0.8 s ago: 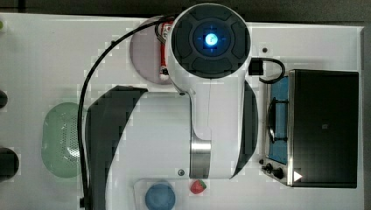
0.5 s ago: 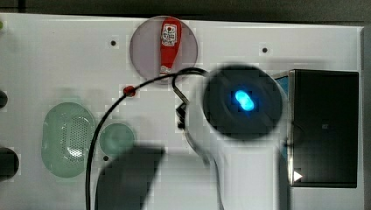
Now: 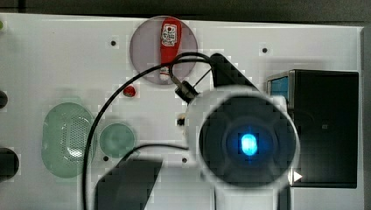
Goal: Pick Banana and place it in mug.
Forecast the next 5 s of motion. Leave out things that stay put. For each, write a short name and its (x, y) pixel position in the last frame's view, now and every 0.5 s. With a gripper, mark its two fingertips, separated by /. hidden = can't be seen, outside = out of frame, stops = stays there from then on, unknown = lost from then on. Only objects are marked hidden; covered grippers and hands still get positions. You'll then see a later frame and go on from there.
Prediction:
yellow peeled toy banana: (190, 122) hidden hidden (190, 122) hidden hidden (191, 124) hidden hidden (127, 133) (118, 131)
gripper: (222, 127)/(192, 98) (216, 135)/(189, 122) (207, 131)/(180, 129) (209, 126)/(185, 130) (209, 132)/(187, 136) (203, 125)/(192, 127) (207, 133)/(195, 135) (210, 121)/(194, 124) (164, 128)/(148, 131) (120, 138)/(106, 139) (112, 130)/(100, 131)

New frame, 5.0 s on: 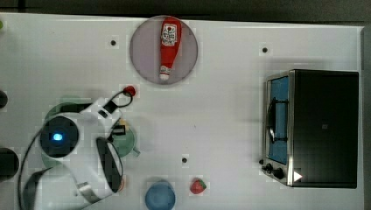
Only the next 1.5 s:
yellow peeled toy banana: (118, 131) (122, 136) (123, 139) hidden
gripper: (113, 131)/(101, 132) (127, 145)/(110, 145) (131, 135)/(104, 135) (147, 125)/(115, 120)

